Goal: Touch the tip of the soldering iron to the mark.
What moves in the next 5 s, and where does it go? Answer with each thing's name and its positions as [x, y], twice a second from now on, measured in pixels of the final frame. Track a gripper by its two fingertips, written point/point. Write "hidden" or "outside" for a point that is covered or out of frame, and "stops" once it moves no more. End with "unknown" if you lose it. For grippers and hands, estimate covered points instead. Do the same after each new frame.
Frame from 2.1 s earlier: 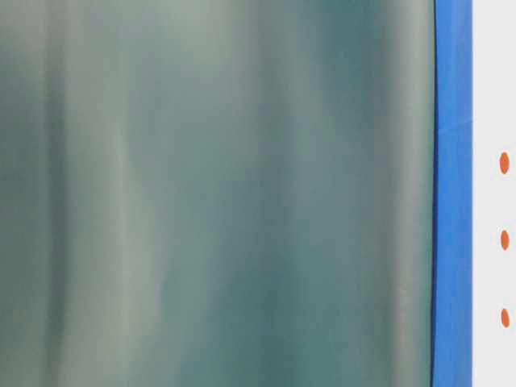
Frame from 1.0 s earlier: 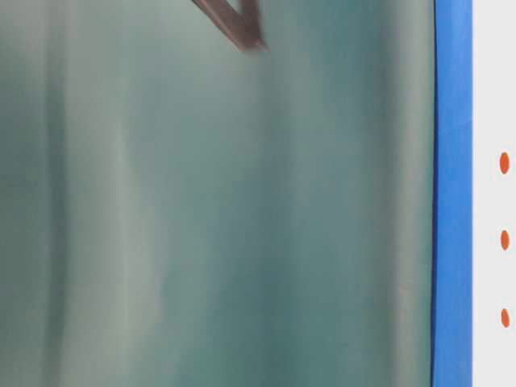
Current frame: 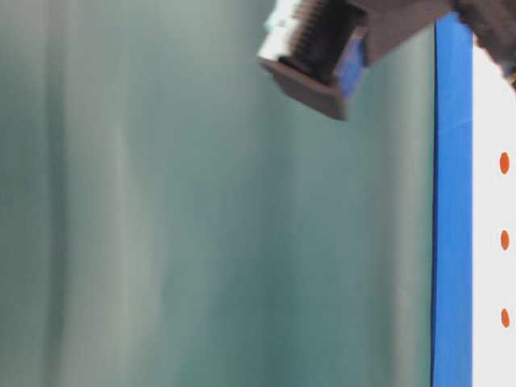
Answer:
red-handled soldering iron: hidden hidden hidden hidden [385, 240] [372, 225] [349, 214] [352, 193] [372, 171] [370, 169] [377, 170]
black robot gripper: outside outside outside outside [415, 205]/[402, 199] [394, 197]/[383, 192] [366, 190]/[357, 184] [365, 170]/[357, 165] [383, 145]/[374, 143] [381, 143]/[373, 141] [388, 144]/[379, 142]

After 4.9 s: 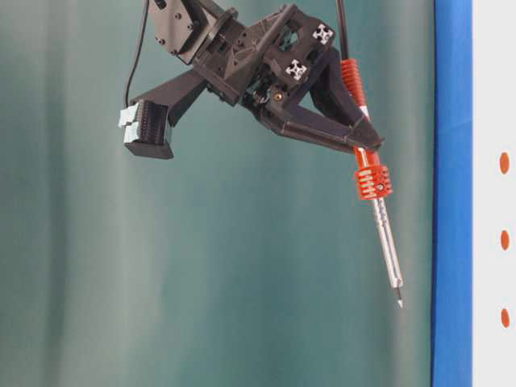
red-handled soldering iron: [370, 169] [409, 172] [446, 180] [462, 186] [462, 186] [462, 186] [445, 188] [378, 186] [355, 152] [333, 117] [319, 95]
black robot gripper: [381, 143]/[373, 141] [419, 146]/[410, 145] [456, 152]/[447, 150] [473, 158]/[463, 156] [473, 159]/[464, 156] [473, 159]/[464, 156] [457, 160]/[447, 158] [390, 158]/[381, 155] [367, 124]/[359, 122] [345, 89]/[337, 88] [331, 66]/[323, 66]

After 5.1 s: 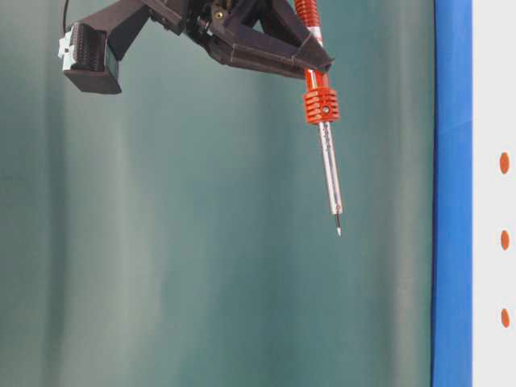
red-handled soldering iron: [319, 94] [322, 95] [322, 97] [395, 103] [448, 107] [460, 109] [460, 109] [460, 109] [448, 110] [365, 117] [307, 101]
black robot gripper: [331, 65]/[323, 65] [334, 66]/[326, 65] [335, 68]/[327, 67] [405, 75]/[397, 75] [459, 78]/[449, 79] [471, 79]/[461, 80] [471, 79]/[461, 80] [471, 79]/[461, 80] [458, 80]/[449, 81] [376, 88]/[367, 87] [318, 72]/[309, 71]

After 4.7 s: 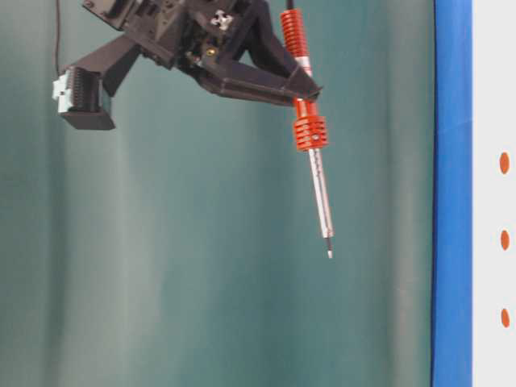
red-handled soldering iron: [309, 122] [305, 85] [302, 48] [305, 20] [307, 11] [311, 12] [357, 19] [433, 30] [446, 32] [460, 35] [462, 35]
black robot gripper: [319, 94]/[311, 92] [316, 56]/[308, 55] [313, 18]/[305, 18] [315, 1]/[307, 2] [317, 0]/[309, 0] [320, 0]/[312, 0] [366, 0]/[358, 1] [440, 0]/[431, 2] [455, 2]/[446, 4] [470, 4]/[460, 6] [472, 5]/[463, 6]

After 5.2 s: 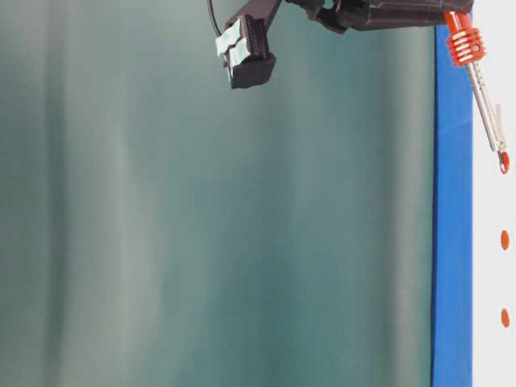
red-handled soldering iron: [462, 35] [421, 44] [298, 48] [296, 48] [290, 3] [341, 0] [387, 71] hidden hidden hidden hidden
black robot gripper: [472, 5]/[463, 6] [430, 13]/[421, 14] [312, 18]/[303, 18] [310, 18]/[302, 18] outside outside [436, 56]/[419, 56] outside outside outside outside

